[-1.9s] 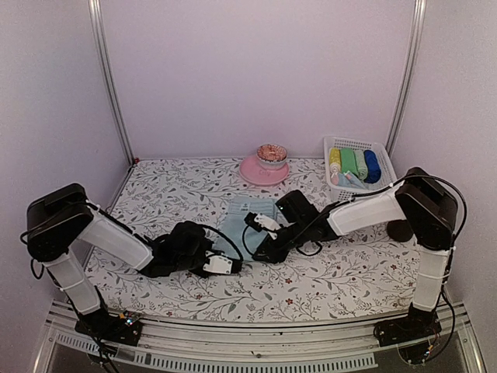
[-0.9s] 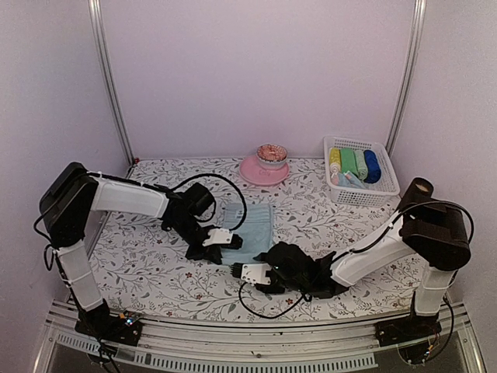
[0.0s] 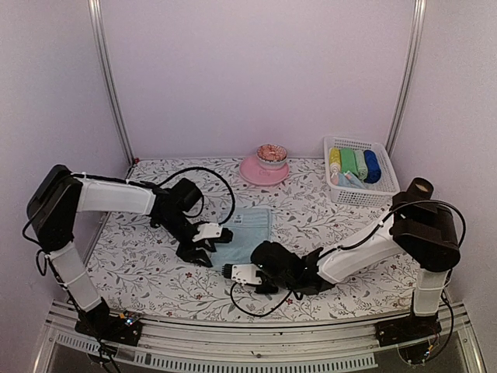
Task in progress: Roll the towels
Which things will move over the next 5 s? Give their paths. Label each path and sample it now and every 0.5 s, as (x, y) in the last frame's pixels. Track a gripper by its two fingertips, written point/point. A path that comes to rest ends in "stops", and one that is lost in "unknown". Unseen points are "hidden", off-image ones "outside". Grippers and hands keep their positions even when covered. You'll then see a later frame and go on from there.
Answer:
robot's left gripper: (214, 252)/(210, 266) (203, 239)/(202, 258) (209, 250)/(208, 264) (216, 262)/(213, 273) (217, 258)/(215, 268) (218, 258)/(217, 260) (221, 257)/(221, 257) (219, 262)/(219, 262) (219, 261)/(219, 261) (218, 262)/(218, 262) (217, 259)/(215, 264)
robot's right gripper: (249, 271)/(249, 268) (247, 264)/(248, 262) (248, 264)/(249, 263) (249, 264)/(249, 263) (249, 264)/(249, 263) (249, 263)/(250, 263) (253, 262)/(259, 252) (259, 284)/(262, 259) (247, 283)/(248, 259) (244, 272)/(245, 253) (243, 266)/(244, 262)

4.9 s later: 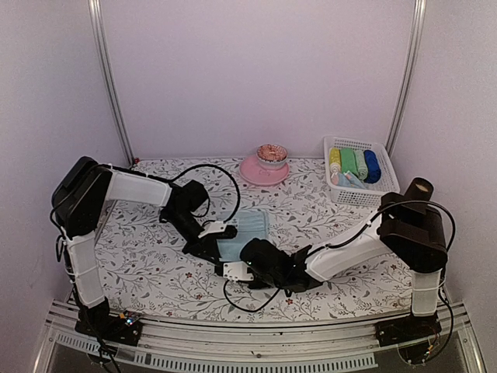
light blue towel: (242, 239) (239, 241) (236, 246) stops
robot's left gripper: (217, 261)/(217, 263) (199, 251)/(196, 270) (198, 251)/(197, 269) (209, 261)/(207, 276) (213, 257)/(212, 269) (214, 262)/(214, 263) (216, 264)/(216, 265) (219, 263)/(219, 264) (219, 266)/(219, 267) (219, 264)/(218, 268) (206, 254)/(202, 272)
robot's right gripper: (244, 265)/(244, 261) (242, 265)/(243, 261) (238, 271)/(239, 267) (238, 269)/(239, 268) (238, 269)/(239, 268) (238, 269)/(241, 264) (258, 259)/(266, 241) (250, 280)/(255, 250) (245, 271)/(247, 252) (245, 269)/(246, 265) (244, 267)/(245, 263)

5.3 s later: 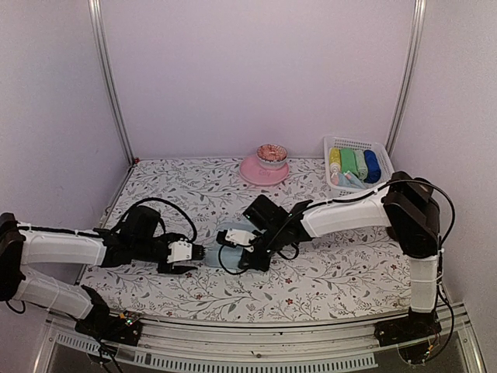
robot's left gripper: (197, 249)/(197, 268) (208, 255)/(207, 272) (215, 260)/(214, 275) (215, 263)/(214, 275) (217, 268)/(217, 269) (222, 265)/(221, 266) (222, 262)/(222, 263) (223, 261)/(222, 262) (220, 259)/(216, 266) (205, 244)/(200, 270) (193, 244)/(192, 273)
robot's right gripper: (240, 268)/(242, 264) (236, 272)/(237, 270) (236, 275)/(237, 273) (236, 275)/(237, 273) (236, 276)/(239, 270) (257, 270)/(263, 245) (244, 283)/(248, 254) (240, 273)/(241, 256) (239, 268)/(239, 260) (236, 267)/(237, 260) (228, 267)/(230, 261)

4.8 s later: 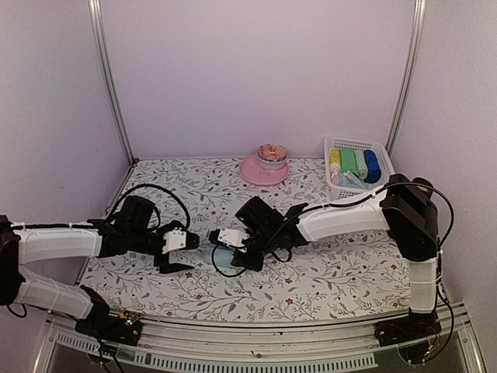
light blue towel: (231, 249) (230, 255) (230, 259) (232, 260) (233, 260) (234, 258) (235, 258) (234, 258) (227, 253) (226, 249) (230, 251)
robot's left gripper: (194, 238)/(193, 267) (203, 253)/(201, 277) (210, 259)/(209, 273) (214, 264)/(214, 266) (217, 263)/(217, 265) (219, 261)/(219, 263) (219, 262)/(219, 263) (219, 259)/(217, 265) (205, 228)/(204, 257) (196, 226)/(198, 252) (214, 246)/(213, 259)
robot's right gripper: (233, 267)/(234, 260) (224, 268)/(226, 263) (223, 272)/(225, 269) (225, 271)/(229, 266) (256, 264)/(264, 246) (256, 282)/(264, 254) (236, 278)/(240, 258) (237, 271)/(238, 264) (234, 264)/(236, 257) (230, 259)/(234, 254) (235, 253)/(239, 251)

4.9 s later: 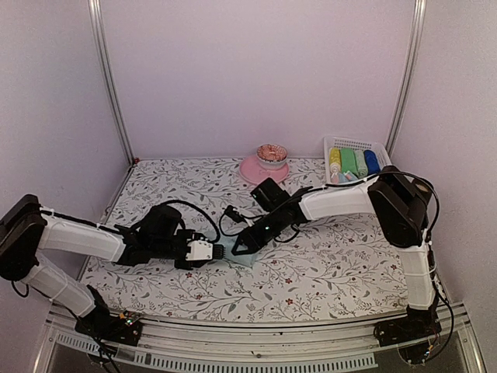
light blue towel: (230, 251) (231, 251) (232, 250) (233, 249) (234, 249) (233, 250) (233, 250) (251, 224) (313, 169) (361, 155) (365, 175)
robot's left gripper: (212, 244)/(212, 258) (225, 235)/(224, 248) (228, 243)/(228, 244) (228, 244)/(228, 245) (228, 244)/(228, 245) (228, 244)/(227, 244) (228, 243)/(227, 245) (204, 190)/(210, 224) (173, 204)/(184, 233) stops
robot's right gripper: (235, 253)/(239, 251) (235, 253)/(239, 251) (235, 253)/(242, 249) (237, 245)/(251, 238) (236, 242)/(252, 236) (235, 248)/(247, 244) (237, 250)/(240, 249) (249, 238)/(251, 238) (317, 158)/(319, 159) (365, 160)/(368, 161) (368, 180)/(370, 180)

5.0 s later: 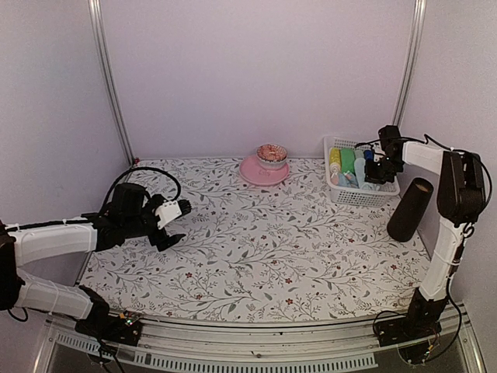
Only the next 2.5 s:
robot's left gripper: (172, 206)/(184, 235) (172, 207)/(183, 236) (172, 209)/(184, 238) (172, 209)/(184, 238) (161, 202)/(176, 228) (118, 188)/(141, 206)
robot's right gripper: (368, 179)/(370, 180) (368, 185)/(370, 186) (361, 185)/(376, 187) (360, 175)/(384, 176) (347, 151)/(375, 150) (353, 186)/(379, 180)

